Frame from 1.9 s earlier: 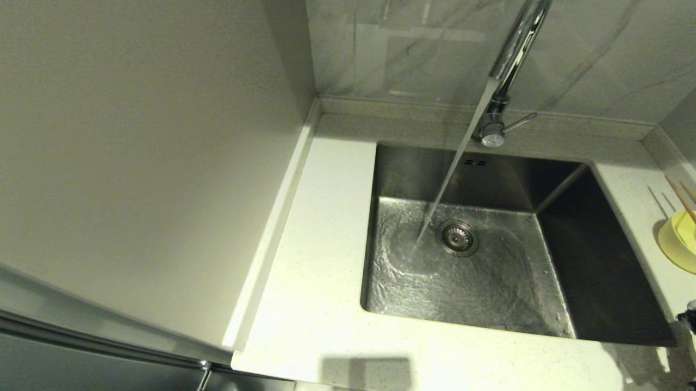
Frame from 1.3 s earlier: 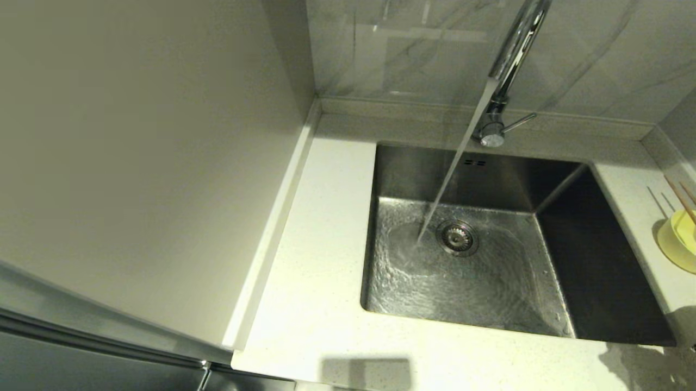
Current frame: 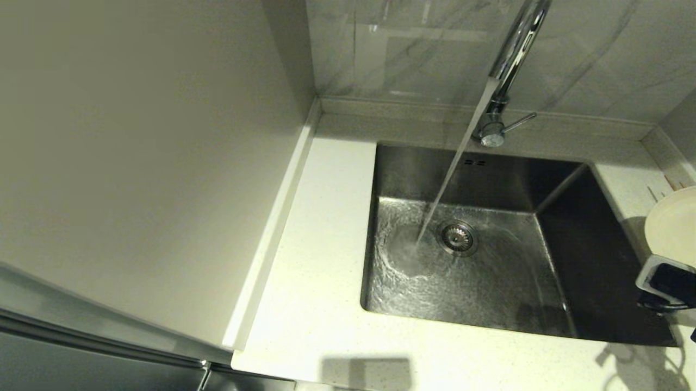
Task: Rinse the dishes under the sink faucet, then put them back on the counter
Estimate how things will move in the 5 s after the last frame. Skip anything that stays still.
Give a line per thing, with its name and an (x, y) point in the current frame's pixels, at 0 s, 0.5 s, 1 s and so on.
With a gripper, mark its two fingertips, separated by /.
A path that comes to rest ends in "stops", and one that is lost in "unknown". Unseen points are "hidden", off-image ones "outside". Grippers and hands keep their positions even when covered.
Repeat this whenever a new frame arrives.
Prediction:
cream plate: (680, 228) (682, 184) (683, 166) (679, 198) (671, 282) (687, 335) (689, 339) (691, 340) (689, 345) stops
robot's right gripper: outside outside outside outside (684, 326)/(685, 325) outside outside outside outside outside outside

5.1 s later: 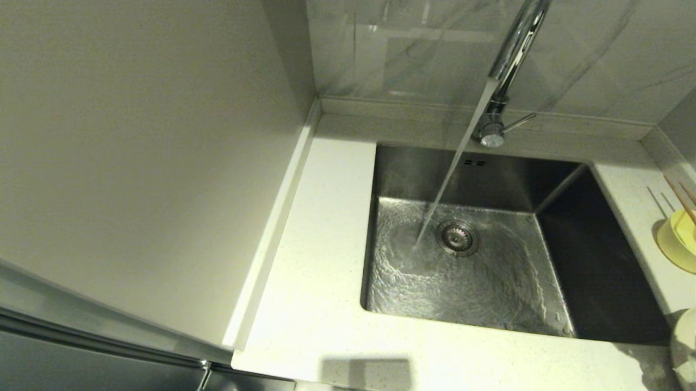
robot's right gripper: outside outside (693, 187)/outside outside outside outside (695, 237)/outside outside outside outside outside

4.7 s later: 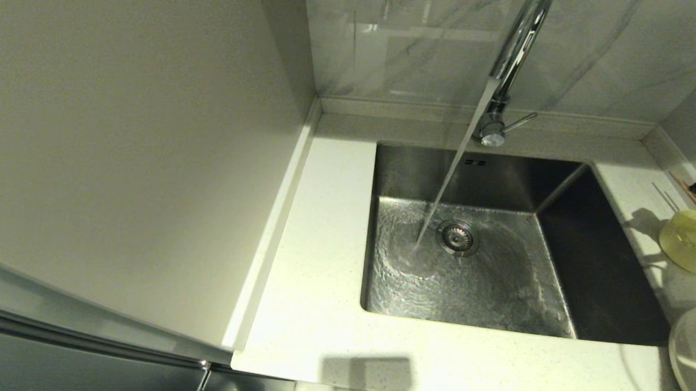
robot's right gripper: outside outside (693, 209)/outside (645, 191)/outside (646, 175)/outside (609, 133)/(662, 125) (602, 113)/(650, 110) (618, 165)/(675, 149) (605, 206)/(658, 187) (598, 205)/(649, 183) (597, 199)/(647, 175)

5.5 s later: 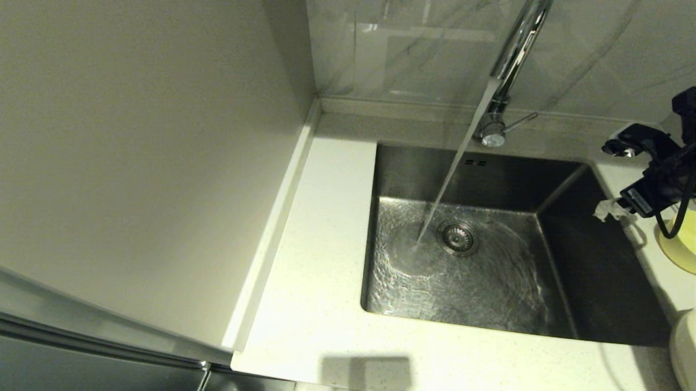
robot's right gripper: (614, 197)/(666, 167) (631, 184)/(686, 150) (640, 186)/(694, 153) (650, 188)/outside (660, 187)/outside (663, 186)/outside (669, 186)/outside (686, 182)/outside outside outside (675, 141)/(677, 139)

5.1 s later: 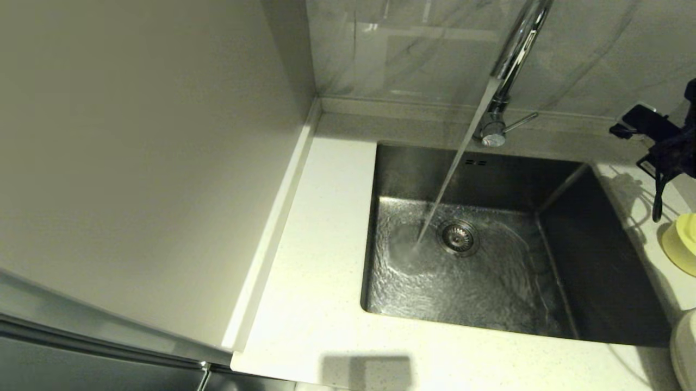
wooden chopsticks: hidden (676, 173) hidden hidden hidden hidden hidden (552, 143) (525, 145) (500, 150) (475, 146)
robot's right gripper: (668, 138)/(670, 136) (640, 136)/(643, 134) (626, 124)/(629, 122) (619, 104)/(622, 101) (585, 112)/(588, 109) (552, 103)/(554, 100) (526, 95)/(529, 92) (494, 102)/(496, 99) (466, 100)/(469, 97) (435, 107)/(438, 104) (418, 97)/(420, 94)

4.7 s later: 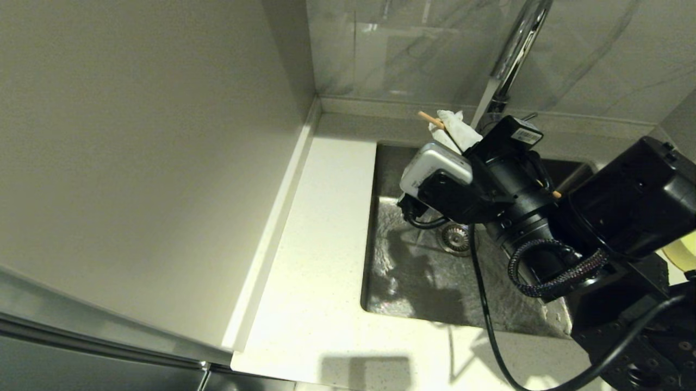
wooden chopsticks: (489, 154) (462, 139) (441, 137) (424, 132) (443, 134) (471, 138) (506, 143) (587, 154) (635, 171) (654, 193) (672, 215)
robot's right gripper: (427, 107)/(429, 104) (407, 90)/(409, 87) (387, 94)/(390, 91) (371, 87)/(373, 84) (370, 88)/(372, 85) (396, 106)/(397, 103) (451, 97)/(453, 94) (537, 98)/(539, 96) (623, 136)/(626, 133) (658, 175)/(661, 172) (680, 206)/(682, 203)

